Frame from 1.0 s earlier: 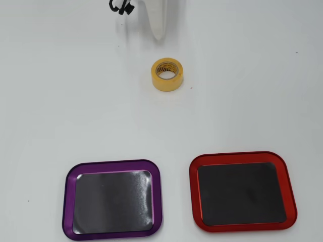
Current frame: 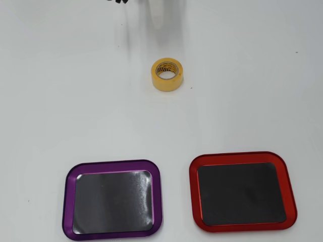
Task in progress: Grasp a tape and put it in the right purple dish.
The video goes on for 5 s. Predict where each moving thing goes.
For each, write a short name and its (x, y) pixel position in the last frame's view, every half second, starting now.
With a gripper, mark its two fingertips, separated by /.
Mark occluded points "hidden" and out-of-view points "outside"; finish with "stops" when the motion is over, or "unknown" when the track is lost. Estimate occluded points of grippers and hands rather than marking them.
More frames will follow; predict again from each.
yellow tape roll: (167, 75) (167, 74) (167, 73) (167, 73) (166, 68) (162, 57) (130, 90) (103, 146) (104, 172) (104, 197) (104, 197)
gripper: (156, 23)/(156, 23) (161, 47)/(164, 52) (163, 57)/(165, 62) (164, 62)/(166, 67) (163, 63)/(164, 63) (159, 52)/(159, 52) (120, 91)/(120, 91) (106, 152)/(106, 152) (110, 155)/(109, 156) (116, 133)/(112, 145) (124, 39)/(116, 50)

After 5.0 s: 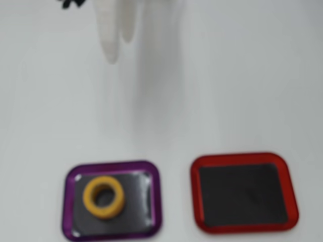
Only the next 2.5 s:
gripper: (124, 39)/(116, 50) outside/(137, 5) (148, 27)/(145, 30) (151, 35)/(151, 37) (151, 34)/(151, 34) (151, 34)/(151, 34)

